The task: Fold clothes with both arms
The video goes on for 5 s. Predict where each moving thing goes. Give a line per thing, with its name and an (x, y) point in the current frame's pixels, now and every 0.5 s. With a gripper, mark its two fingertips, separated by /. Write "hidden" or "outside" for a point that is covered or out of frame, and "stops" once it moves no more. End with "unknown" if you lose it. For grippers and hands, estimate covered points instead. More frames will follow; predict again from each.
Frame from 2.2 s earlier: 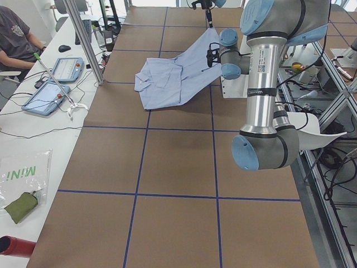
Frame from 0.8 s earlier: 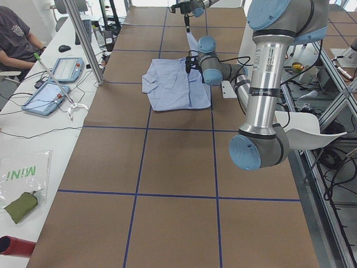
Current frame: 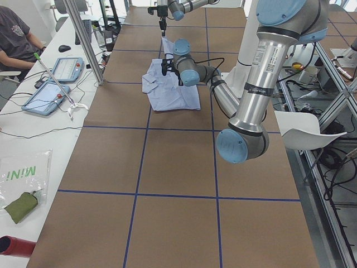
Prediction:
robot's left gripper: (179, 83)/(179, 83) (165, 89)/(165, 88) (157, 96)/(157, 96) (155, 101)/(155, 101) (154, 103)/(154, 103) (154, 106)/(155, 99) (153, 106)/(155, 94) (154, 104)/(156, 91) stops
robot's right gripper: (162, 37)/(162, 37) (157, 38)/(157, 38) (155, 42)/(155, 42) (152, 48)/(152, 48) (152, 51)/(152, 51) (151, 52)/(154, 51) (156, 51)/(159, 49) (172, 52)/(175, 51) (179, 56)/(181, 54) (181, 59)/(182, 57) (181, 59)/(182, 58)

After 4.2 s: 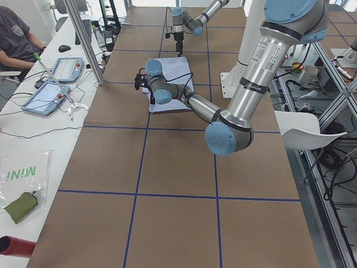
light blue shirt: (170, 84) (170, 84) (170, 83) (176, 81) (187, 75) (199, 70) stops
robot's left gripper: (153, 103)/(156, 90) (154, 103)/(156, 90) (153, 103)/(156, 90) (154, 103)/(156, 90) (154, 100)/(156, 87) (154, 100)/(156, 87) (156, 97)/(158, 83) (173, 90)/(173, 76) (194, 91)/(190, 80) (204, 97)/(199, 88) (204, 99)/(199, 90)
robot's right gripper: (180, 57)/(181, 55) (181, 59)/(182, 58) (182, 58)/(182, 58) (191, 53)/(191, 53) (209, 47)/(209, 47) (227, 45)/(227, 45) (227, 45)/(226, 45) (210, 39)/(209, 40) (200, 33)/(199, 36) stops

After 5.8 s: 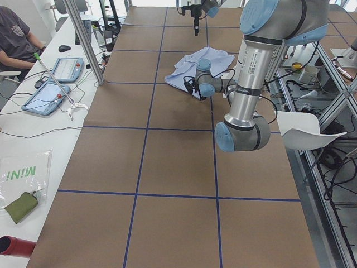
light blue shirt: (200, 70) (199, 70) (198, 69) (193, 72) (184, 77) (178, 79) (171, 80) (165, 82) stops
robot's left gripper: (201, 100)/(196, 93) (200, 98)/(198, 95) (198, 94)/(198, 94) (180, 91)/(180, 91) (152, 90)/(152, 90) (135, 86)/(135, 86) (129, 84)/(129, 83) (127, 87)/(126, 76) (139, 90)/(138, 77) (156, 83)/(155, 70) (167, 82)/(166, 69)
robot's right gripper: (197, 34)/(196, 36) (196, 34)/(196, 36) (195, 33)/(195, 35) (191, 30)/(191, 33) (188, 28)/(189, 31) (187, 27)/(187, 30) (185, 28)/(186, 30) (180, 31)/(181, 32) (175, 42)/(177, 40) (169, 58)/(171, 53) (166, 70)/(168, 63)

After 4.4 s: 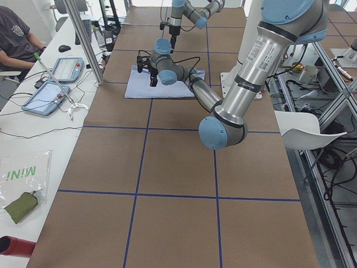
robot's left gripper: (151, 86)/(150, 72) (165, 82)/(164, 69) (169, 82)/(167, 69) (169, 83)/(168, 70) (170, 83)/(169, 71) (172, 83)/(171, 71) (174, 83)/(172, 70) (174, 83)/(173, 70) (177, 82)/(175, 70) (192, 86)/(188, 75) (199, 93)/(194, 82)
robot's right gripper: (171, 53)/(173, 49) (167, 66)/(168, 60) (167, 74)/(169, 67) (170, 76)/(172, 68) (172, 76)/(173, 68) (173, 72)/(174, 64) (175, 69)/(175, 60) (172, 63)/(173, 55) (172, 57)/(172, 50) (179, 53)/(179, 46) (185, 52)/(185, 47)

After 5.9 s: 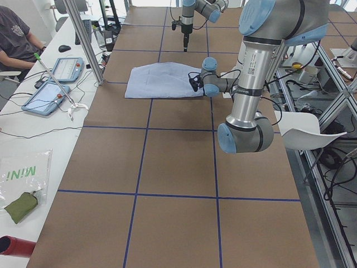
robot's left gripper: (204, 95)/(201, 88) (204, 95)/(200, 89) (203, 96)/(199, 89) (202, 96)/(199, 90) (201, 93)/(200, 91) (201, 89)/(201, 89) stops
robot's right gripper: (185, 52)/(186, 47) (185, 52)/(186, 47) (185, 52)/(186, 47) (185, 52)/(186, 47) (185, 52)/(186, 47) (187, 54)/(188, 48) (192, 59)/(193, 54) (197, 67)/(201, 62) (198, 71)/(204, 65) (197, 74)/(203, 68) (198, 76)/(204, 69)

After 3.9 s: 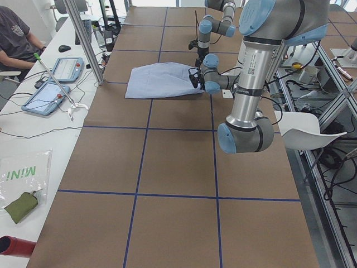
light blue shirt: (164, 80) (164, 80) (164, 80) (164, 80) (164, 80) (164, 80) (164, 80) (164, 80) (164, 80) (165, 79) (174, 79)
robot's left gripper: (202, 89)/(202, 88) (202, 88)/(201, 88) (201, 88)/(201, 88) (201, 88)/(201, 88) (201, 88)/(201, 88) (201, 89)/(201, 89) (201, 89)/(201, 89) (201, 89)/(201, 89) (201, 88)/(201, 88) (202, 82)/(202, 82) (209, 73)/(209, 73)
robot's right gripper: (198, 70)/(204, 65) (197, 74)/(203, 68) (198, 75)/(204, 69) (200, 76)/(205, 69) (200, 76)/(205, 69) (200, 76)/(205, 70) (200, 75)/(204, 70) (200, 73)/(201, 72) (199, 71)/(199, 71) (199, 65)/(199, 65) (206, 60)/(206, 59)

